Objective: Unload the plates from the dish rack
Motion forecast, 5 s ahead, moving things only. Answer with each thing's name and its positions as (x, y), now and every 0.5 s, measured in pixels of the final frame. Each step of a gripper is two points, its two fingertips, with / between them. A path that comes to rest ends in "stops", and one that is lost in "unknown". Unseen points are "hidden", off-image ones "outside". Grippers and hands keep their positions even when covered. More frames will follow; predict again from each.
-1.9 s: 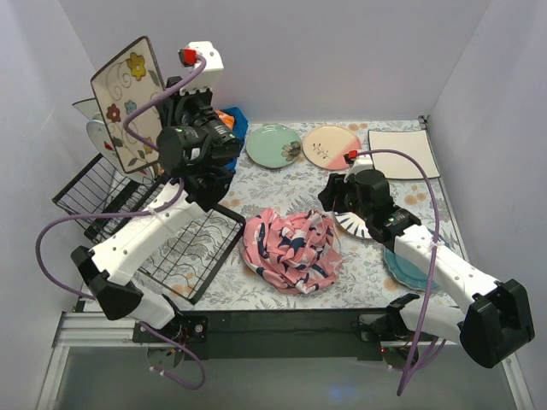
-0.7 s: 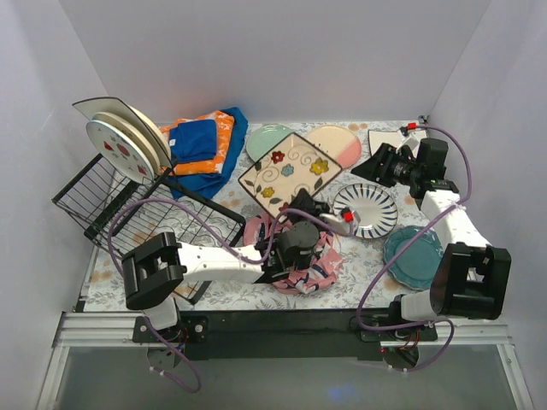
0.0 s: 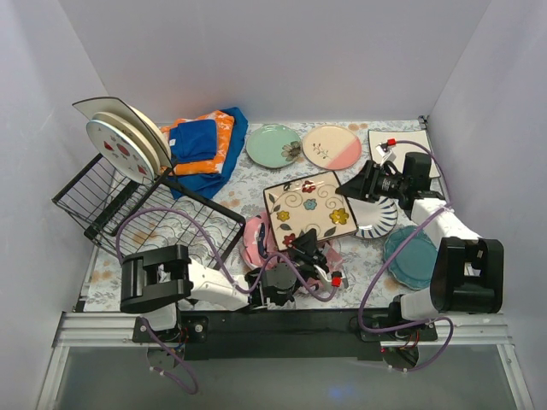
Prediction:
square floral plate: (310, 210) (313, 210) (314, 206) (328, 163) (360, 140) (380, 150) (390, 152) (398, 151) stops
robot's left gripper: (315, 230)/(316, 232) (319, 228)/(319, 231) (318, 220)/(324, 236) (314, 215)/(329, 235) (294, 219)/(317, 235) (279, 227)/(302, 239) stops
robot's right gripper: (336, 189)/(343, 192) (338, 194)/(343, 196) (338, 200)/(338, 200) (349, 158)/(349, 158) (383, 146)/(383, 146) (400, 168)/(400, 168) (405, 166)/(405, 166) (411, 166)/(411, 166) (411, 164)/(410, 166) (409, 162)/(407, 169) (398, 172)/(398, 180)

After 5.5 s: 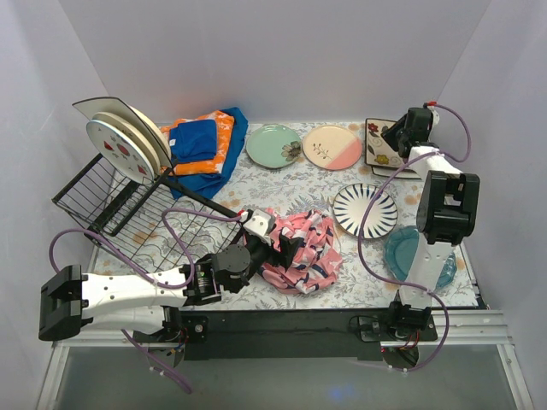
robot's left gripper: (276, 225)/(299, 237) (276, 225)/(299, 237) (275, 225)/(298, 237) (275, 225)/(298, 237) (275, 225)/(298, 237) (275, 225)/(298, 238) (278, 221)/(302, 233) (236, 147)/(261, 145) (132, 132)/(156, 119) (130, 126)/(145, 117) (113, 143)/(125, 133)
robot's right gripper: (383, 135)/(386, 138) (367, 125)/(369, 126) (361, 129)/(363, 130) (357, 139)/(359, 139) (363, 139)/(365, 140) (367, 144)/(369, 144) (346, 146)/(355, 148) (323, 185)/(345, 187) (320, 181)/(340, 182) stops

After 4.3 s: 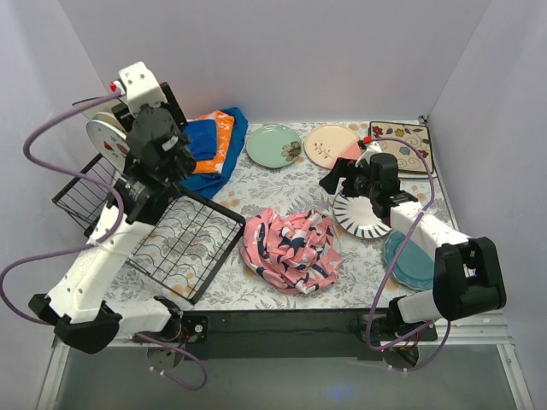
robot's left gripper: (138, 111)/(159, 100) (121, 137)/(135, 127) (109, 146)/(121, 136) (111, 141)/(122, 131) (114, 148)/(125, 138) (111, 147)/(116, 142) (110, 147)/(114, 143) (111, 141)/(116, 137) (114, 140)/(119, 136) (118, 138)/(123, 134) (118, 138)/(123, 134)
robot's right gripper: (321, 182)/(341, 182) (322, 182)/(342, 183) (322, 181)/(342, 182) (322, 181)/(342, 182) (322, 181)/(342, 182) (322, 182)/(342, 183) (322, 182)/(342, 183) (321, 183)/(339, 184) (251, 203)/(266, 196) (231, 223)/(245, 214) (236, 218)/(236, 218)

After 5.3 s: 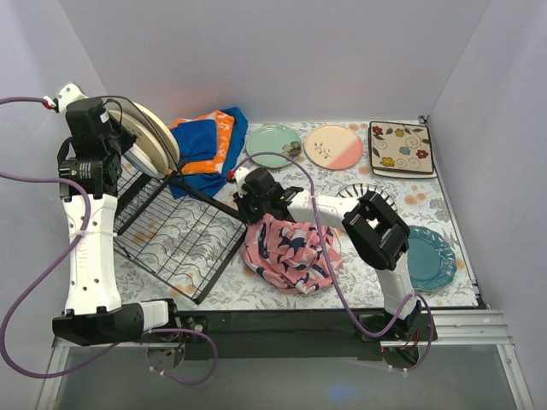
round watermelon plate: (132, 152) (125, 154) (121, 169) (131, 183) stops
robot's left gripper: (121, 135)/(126, 131) (116, 132)/(121, 128) (110, 125)/(112, 123) (118, 134)/(120, 133) (108, 142)/(126, 131) (116, 161)/(144, 156) (112, 149)/(133, 144) (124, 139)/(137, 131) (93, 146)/(105, 135) (81, 143)/(94, 131) (92, 151)/(104, 140)
robot's right gripper: (241, 218)/(241, 218) (241, 218)/(242, 217) (241, 219)/(244, 216) (242, 219)/(246, 216) (244, 197)/(256, 193) (250, 205)/(262, 201) (248, 199)/(259, 196) (196, 174)/(206, 176) (155, 189)/(168, 192) (147, 183)/(160, 188) (143, 179)/(155, 184)

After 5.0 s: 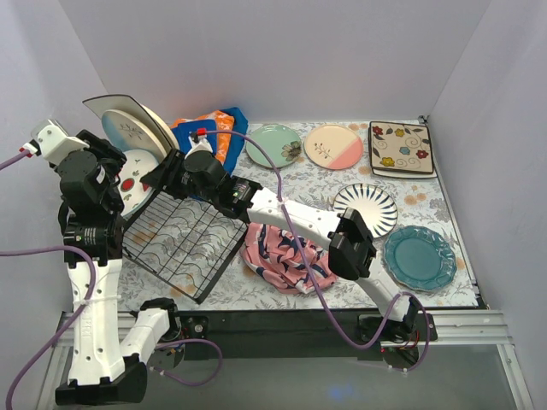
round watermelon plate: (131, 183) (131, 183) (131, 181) (133, 182) (134, 183) (133, 183) (133, 182) (134, 182) (137, 182) (143, 186) (160, 195)
robot's left gripper: (92, 151)/(104, 140) (86, 153)/(99, 142) (90, 158)/(103, 146) (91, 158)/(104, 147) (91, 158)/(104, 147) (91, 159)/(104, 148) (95, 160)/(108, 148) (109, 159)/(118, 152) (119, 164)/(128, 157) (117, 158)/(126, 151) (94, 133)/(105, 126)
robot's right gripper: (143, 179)/(155, 184) (143, 176)/(152, 180) (146, 176)/(149, 178) (153, 176)/(155, 178) (153, 176)/(156, 178) (153, 175)/(156, 177) (152, 175)/(155, 176) (152, 174)/(155, 175) (157, 167)/(159, 168) (163, 173)/(164, 173) (177, 177)/(178, 178)

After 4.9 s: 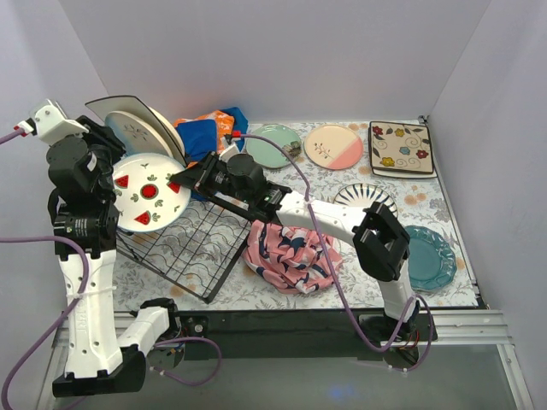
round watermelon plate: (150, 192) (193, 202) (257, 205) (319, 196) (360, 195) (368, 205) (368, 209) (369, 209) (369, 209) (367, 206) (365, 203)
robot's left gripper: (98, 134)/(108, 127) (99, 133)/(110, 126) (126, 132)/(152, 124) (189, 145)/(209, 147) (238, 169)/(255, 175) (258, 190)/(275, 195) (257, 190)/(274, 196) (256, 187)/(273, 193) (256, 187)/(273, 193) (255, 187)/(272, 192) (227, 157)/(250, 156)
robot's right gripper: (172, 177)/(173, 177) (207, 178)/(208, 179) (282, 190)/(282, 191) (362, 169)/(362, 170) (391, 193)/(392, 194) (388, 205)/(389, 206) (388, 206)/(390, 212) (393, 204)/(397, 211) (399, 206)/(403, 211) (393, 198)/(395, 202) (394, 194)/(402, 202)

